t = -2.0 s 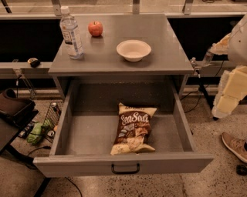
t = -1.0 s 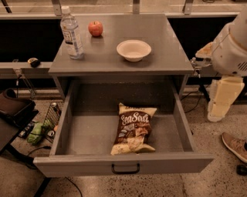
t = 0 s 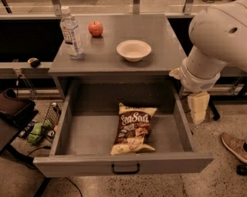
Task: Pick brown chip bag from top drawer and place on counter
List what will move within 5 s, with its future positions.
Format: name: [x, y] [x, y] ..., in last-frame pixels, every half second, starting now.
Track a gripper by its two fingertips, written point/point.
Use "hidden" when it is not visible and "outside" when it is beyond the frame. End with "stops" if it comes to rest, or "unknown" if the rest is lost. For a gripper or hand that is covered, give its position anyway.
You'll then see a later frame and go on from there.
brown chip bag: [134, 129] [134, 129] [134, 129] [134, 129] [134, 129] [133, 130] [132, 130] [136, 126] [147, 114] [158, 102] [176, 78]
robot gripper: [169, 74]/[198, 123] [156, 82]/[187, 127] [136, 95]/[170, 135] [121, 107]/[157, 140] [112, 119]/[149, 145] [114, 125]/[146, 145] [117, 130]/[144, 145] [124, 126]/[147, 139] [137, 112]/[159, 126] [149, 98]/[170, 114] [168, 72]/[190, 88]

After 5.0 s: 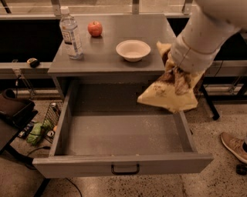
brown chip bag: [176, 78] [193, 48] [201, 31] [200, 16] [191, 8] [180, 14] [173, 15] [164, 14] [157, 15] [153, 14] [151, 14]
robot gripper: [168, 72]/[190, 88] [185, 39]/[207, 58] [194, 22]/[215, 41] [194, 7]/[212, 26] [186, 2]/[200, 19] [176, 8]/[183, 24] [170, 9]/[174, 24] [161, 9]/[164, 24] [154, 10]/[156, 25] [150, 10]/[151, 24] [148, 9]/[149, 24]

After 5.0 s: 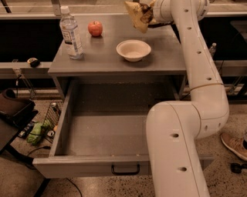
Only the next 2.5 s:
brown chip bag: [151, 14] [151, 15] [151, 17] [150, 30] stops
robot gripper: [148, 9]/[149, 24] [147, 8]/[149, 25] [144, 3]/[149, 27] [147, 1]/[149, 34] [148, 1]/[151, 29] [150, 0]/[153, 24]

